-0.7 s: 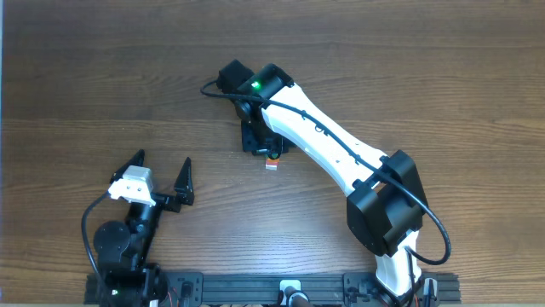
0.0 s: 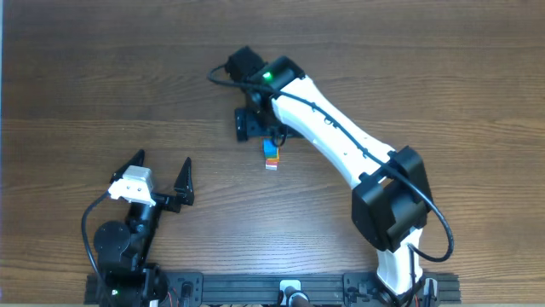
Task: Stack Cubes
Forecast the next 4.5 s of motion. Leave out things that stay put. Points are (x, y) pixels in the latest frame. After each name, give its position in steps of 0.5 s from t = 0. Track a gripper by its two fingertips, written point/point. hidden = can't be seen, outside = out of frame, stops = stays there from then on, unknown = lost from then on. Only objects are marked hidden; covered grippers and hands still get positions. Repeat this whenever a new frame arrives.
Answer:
robot's right gripper: (248, 134)/(289, 131) (338, 79)/(377, 86) (375, 71)/(421, 75) (397, 123)/(447, 128) (378, 145)/(425, 145) (370, 153)/(415, 151) (371, 155)/(417, 152) stops

